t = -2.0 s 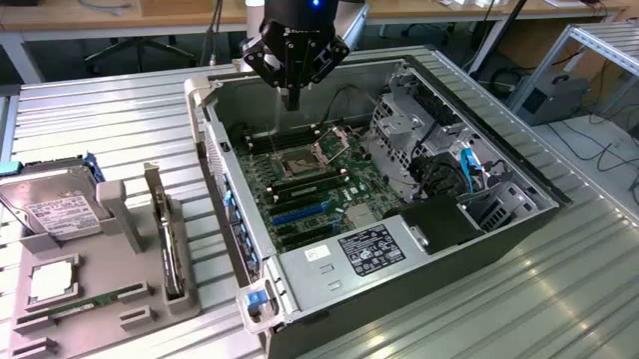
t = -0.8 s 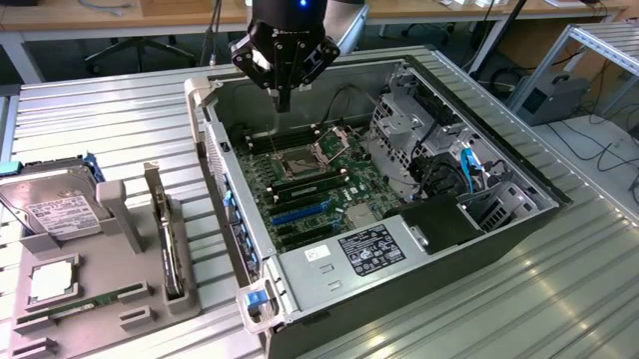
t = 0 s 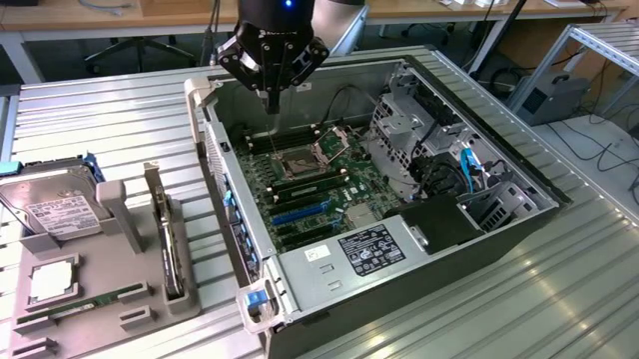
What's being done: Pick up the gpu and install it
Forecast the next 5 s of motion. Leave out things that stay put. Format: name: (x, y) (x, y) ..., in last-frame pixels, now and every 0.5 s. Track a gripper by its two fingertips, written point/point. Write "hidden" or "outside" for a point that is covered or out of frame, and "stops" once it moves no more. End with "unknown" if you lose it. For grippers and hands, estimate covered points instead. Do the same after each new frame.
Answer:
black two-finger gripper: (270, 113)/(277, 113) (266, 114)/(273, 113) (261, 115)/(268, 114) (254, 116)/(261, 115) (247, 117)/(254, 116) (234, 119)/(241, 118) (216, 122)/(223, 121) (197, 125)/(205, 124) (186, 127)/(194, 126) (174, 129)/(182, 128) (162, 131)/(170, 130)

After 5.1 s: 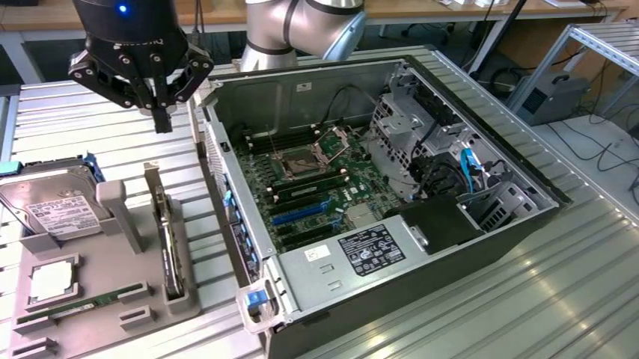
black two-finger gripper: (160, 132)/(168, 131) (158, 132)/(166, 131) (155, 133)/(163, 132) (151, 134)/(159, 133) (150, 134)/(158, 133) (149, 140)/(157, 139) (147, 150)/(157, 149) (146, 162)/(156, 161) (145, 176)/(156, 175) (145, 180)/(156, 179) (145, 183)/(156, 182)

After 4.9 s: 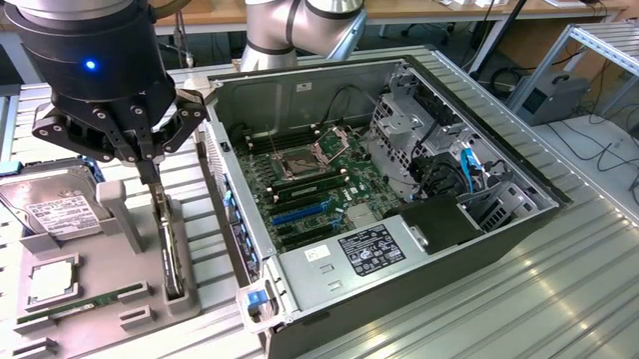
black two-finger gripper: (145, 182)/(156, 182) (145, 183)/(156, 182) (146, 185)/(156, 184) (146, 187)/(157, 186) (141, 189)/(152, 187) (132, 191)/(143, 189) (129, 191)/(140, 189) (129, 191)/(140, 189) (128, 192)/(141, 190) (125, 195)/(146, 191) (122, 197)/(151, 192)

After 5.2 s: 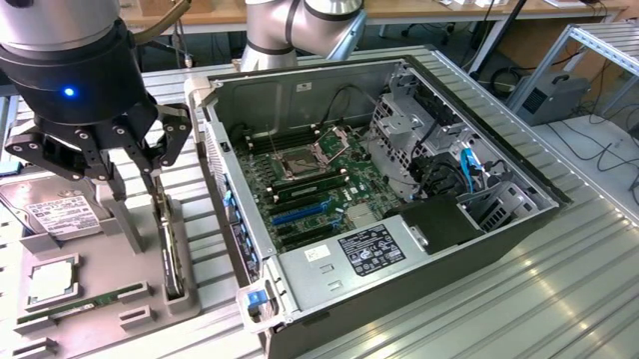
black two-finger gripper: (121, 198)/(153, 192) (122, 202)/(155, 196) (122, 206)/(157, 200) (123, 210)/(158, 203) (124, 214)/(160, 207) (126, 219)/(162, 211) (129, 225)/(165, 217) (133, 231)/(167, 223) (133, 233)/(167, 225) (135, 236)/(169, 228) (137, 239)/(171, 231)

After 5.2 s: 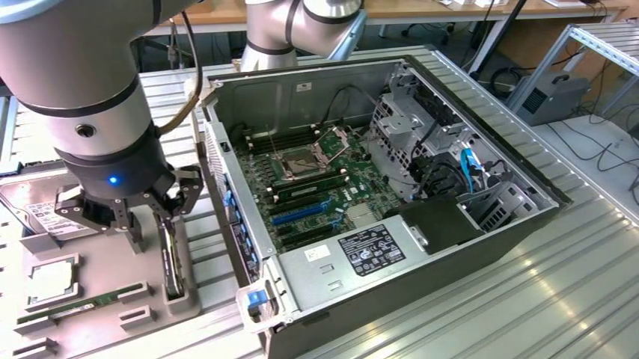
black two-finger gripper: (138, 240)/(172, 232) (140, 243)/(173, 235) (143, 246)/(175, 239) (145, 249)/(177, 242) (147, 252)/(178, 245) (149, 255)/(180, 248) (150, 257)/(181, 250) stops

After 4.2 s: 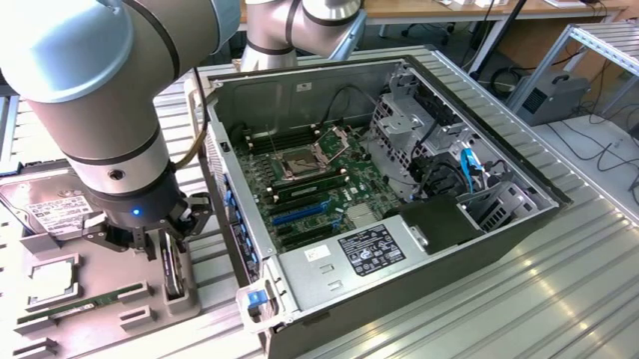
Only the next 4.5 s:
graphics card: (166, 239) (166, 239) (166, 239) (166, 239) (166, 239) (166, 239) (166, 239) (166, 239) (162, 233) (157, 222)
black two-finger gripper: (152, 259)/(183, 251) (152, 259)/(183, 251) (153, 259)/(183, 251) (154, 258)/(184, 251) (155, 258)/(182, 252) (158, 258)/(179, 253) (160, 257)/(177, 253) (160, 257)/(177, 253) (157, 250)/(174, 246) (150, 238)/(169, 234)

